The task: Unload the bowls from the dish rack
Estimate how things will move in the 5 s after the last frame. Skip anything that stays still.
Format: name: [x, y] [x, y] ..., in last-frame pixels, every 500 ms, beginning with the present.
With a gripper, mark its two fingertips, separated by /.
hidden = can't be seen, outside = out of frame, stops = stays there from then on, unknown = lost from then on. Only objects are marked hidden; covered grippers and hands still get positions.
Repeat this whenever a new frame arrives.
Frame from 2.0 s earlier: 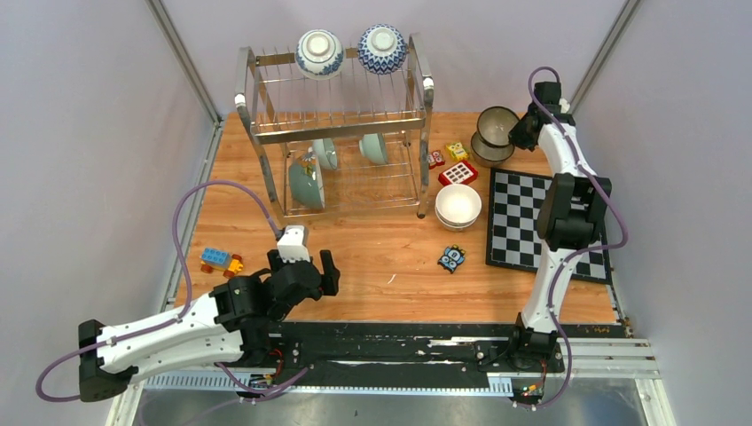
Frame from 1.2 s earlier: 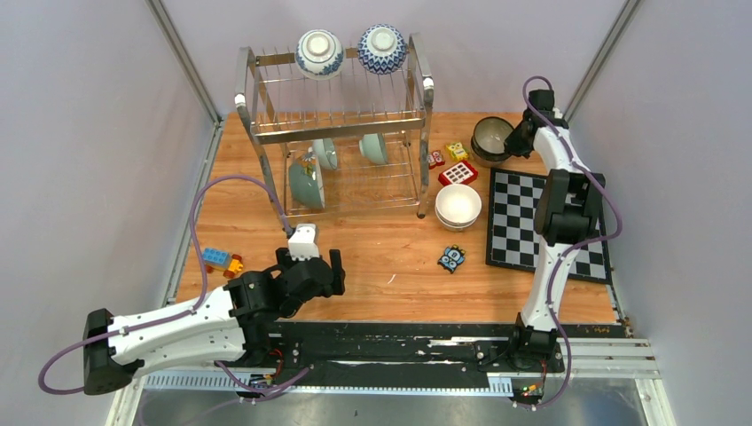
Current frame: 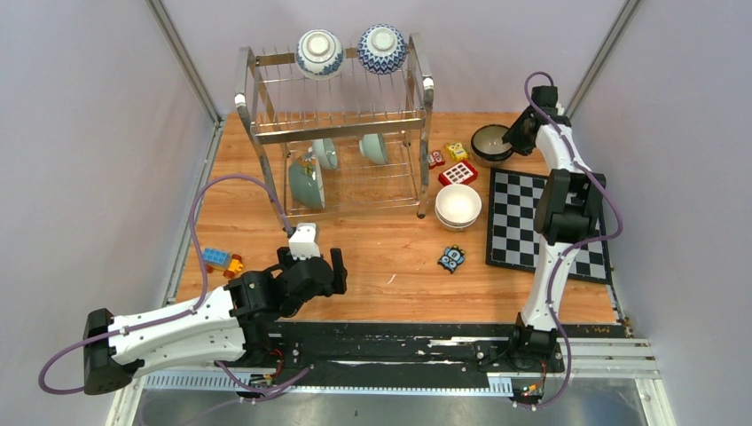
robot's left gripper: [310, 269]/[345, 270] [311, 269]/[346, 270] [311, 270]/[346, 271] [311, 270]/[346, 271] [309, 270]/[344, 270] [283, 261]/[318, 256] [269, 247]/[307, 242] [261, 245]/[298, 237] [251, 259]/[285, 248] stops
robot's right gripper: [506, 143]/[514, 150] [511, 144]/[515, 147] [512, 150]/[512, 150] [511, 149]/[512, 150] [506, 129]/[522, 142] [515, 98]/[533, 111] [436, 229]/[453, 228] [357, 246]/[377, 234] [320, 193]/[336, 187] [307, 184]/[321, 180] [303, 186]/[311, 184]

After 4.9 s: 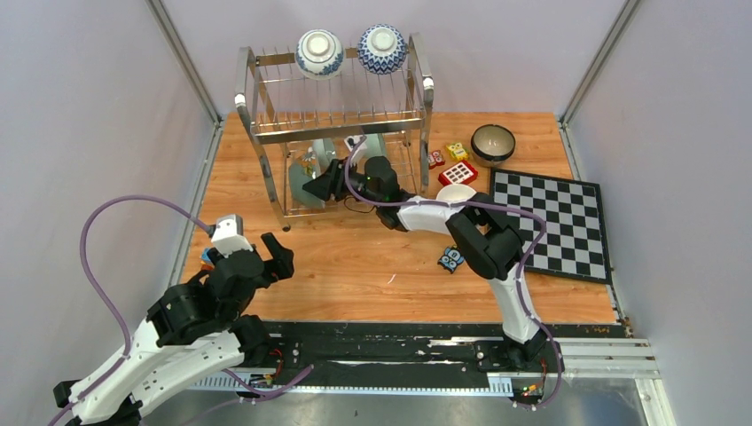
large green bowl with white interior: [307, 184] [307, 184] [307, 184] [307, 184] [306, 184] [305, 185] [304, 186] [307, 193] [320, 214] [333, 236] [373, 257]
robot's left gripper: [255, 260]/[290, 250] [256, 260]/[291, 251] [257, 260]/[291, 251] [257, 260]/[291, 251] [256, 260]/[291, 251] [256, 260]/[291, 251] [256, 260]/[291, 251] [256, 260]/[290, 251] [254, 260]/[288, 250] [245, 251]/[280, 241] [268, 246]/[306, 243]
robot's right gripper: [304, 186]/[313, 184] [302, 189]/[307, 189] [302, 182]/[302, 182] [303, 180]/[303, 180] [304, 177]/[304, 177] [303, 175]/[303, 176] [304, 176]/[304, 176] [302, 177]/[302, 177] [303, 199]/[303, 199] [326, 237]/[326, 237] [384, 281]/[384, 280]

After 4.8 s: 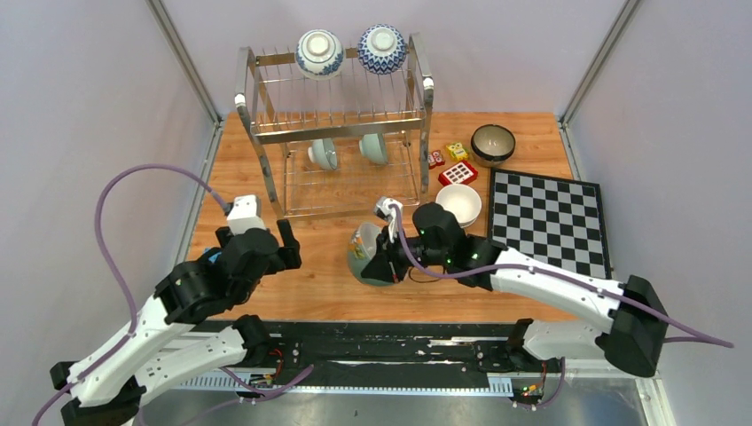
large green bowl with white interior: [369, 254] [381, 265] [391, 275] [390, 285] [388, 290] [386, 294] [387, 294] [385, 295] [375, 298] [344, 283] [297, 272]
robot's left gripper: [258, 248]/[297, 242] [294, 247]/[328, 245] [318, 253]/[347, 256] [336, 260]/[368, 277] [341, 266]/[364, 282] [357, 277]/[361, 280] [360, 277]/[364, 279] [360, 280]/[360, 281] [350, 283]/[351, 283] [312, 274]/[313, 274] [270, 287]/[271, 287]
robot's right gripper: [362, 272]/[362, 271] [401, 289]/[402, 287] [393, 309]/[392, 307] [397, 317]/[396, 315] [396, 321]/[396, 320] [394, 323]/[393, 322] [394, 325]/[393, 323] [391, 326]/[391, 324] [383, 336]/[378, 308] [369, 315]/[388, 280] [388, 278]/[417, 263]

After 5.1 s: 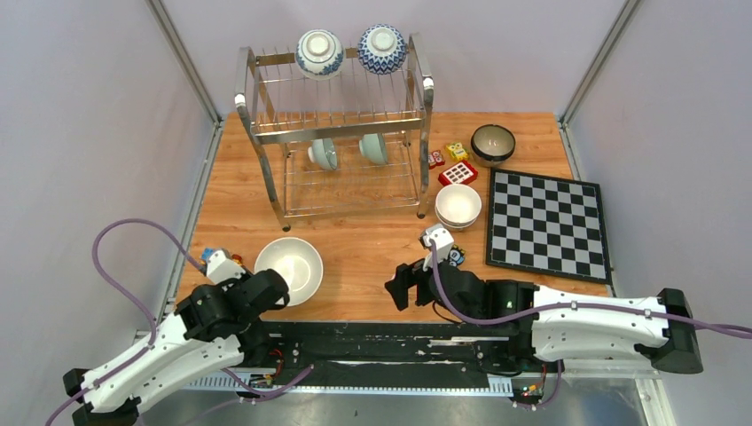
robot's left gripper: [267, 288]/[267, 288] [264, 282]/[265, 282] [266, 287]/[266, 286] [270, 286]/[273, 282] [262, 285]/[281, 263] [261, 236]/[289, 219] [275, 230]/[303, 218] [280, 245]/[309, 234] [279, 248]/[308, 238] [255, 230]/[289, 216] [247, 207]/[280, 194]
robot's right gripper: [387, 281]/[415, 267] [378, 291]/[405, 276] [383, 290]/[409, 277] [387, 292]/[414, 278] [392, 288]/[419, 272] [427, 212]/[460, 202] [419, 174]/[449, 170] [407, 161]/[433, 155] [412, 162]/[424, 159] [417, 162]/[423, 161] [415, 169]/[422, 168]

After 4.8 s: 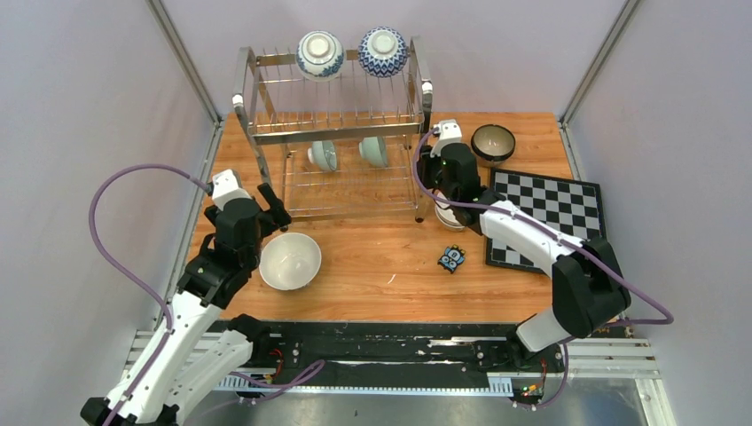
blue floral white bowl: [321, 55] [323, 58] [326, 59] [335, 55] [347, 50] stops
blue zigzag patterned bowl: [383, 52] [386, 57] [390, 61] [398, 60] [408, 59] [409, 61] [407, 62] stops
small pale green bowl: [323, 154] [325, 157] [327, 158] [332, 154] [340, 148] stops
small pale green bowl: [374, 151] [375, 156] [377, 159] [382, 159] [389, 158] [387, 159] stops
robot's left gripper: [246, 215]/[279, 200] [252, 199]/[276, 188] [259, 191]/[273, 184] [265, 178]/[273, 175] [269, 162]/[278, 159] [266, 156]/[280, 151] [272, 166]/[299, 156] [287, 189]/[319, 184] [363, 207]/[392, 222] [393, 183]/[419, 197] [403, 188]/[409, 191]
robot's right gripper: [415, 166]/[422, 164] [415, 174]/[421, 173] [413, 180]/[420, 179] [414, 181]/[420, 180] [410, 183]/[416, 183] [403, 186]/[409, 186] [380, 201]/[398, 201] [395, 212]/[422, 207] [434, 237]/[458, 230] [445, 240]/[468, 233] [438, 239]/[461, 232]

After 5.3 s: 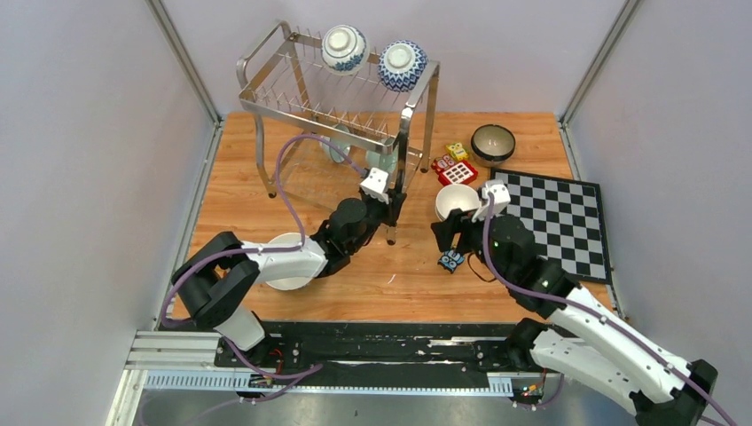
metal two-tier dish rack: [341, 129] [332, 133] [330, 134] [329, 134] [335, 128] [341, 123] [347, 118] [342, 119] [341, 121] [344, 123] [360, 127]
blue floral white bowl: [344, 49] [340, 55] [339, 58] [338, 59] [350, 55] [362, 52] [374, 48] [372, 52] [372, 56] [377, 60] [395, 66]
blue zigzag patterned bowl: [403, 66] [395, 77] [393, 80] [391, 82] [395, 84] [398, 85] [402, 86] [397, 92] [396, 97] [399, 102] [414, 111]
small pale green bowl: [336, 145] [332, 146] [331, 148] [332, 148] [341, 143] [350, 139] [358, 134] [356, 138] [356, 140] [359, 143] [372, 148]
small pale green bowl: [382, 161] [375, 167] [374, 170] [373, 171] [374, 171] [376, 171] [378, 171] [373, 175] [372, 178] [375, 182] [385, 188]
robot's left gripper: [400, 191]/[406, 194] [380, 203]/[386, 206] [375, 208]/[381, 211] [369, 210]/[375, 213] [369, 213]/[375, 216] [351, 208]/[359, 210] [329, 192]/[339, 194] [321, 197]/[330, 199] [317, 199]/[327, 201] [320, 204]/[330, 206] [326, 205]/[336, 208]
robot's right gripper: [433, 224]/[456, 219] [427, 167]/[450, 167] [407, 140]/[427, 137] [412, 142]/[416, 140] [430, 157]/[435, 156] [427, 168]/[432, 167] [394, 196]/[394, 196] [405, 177]/[431, 171] [396, 157]/[403, 154] [406, 163]/[409, 162] [413, 175]/[416, 174]

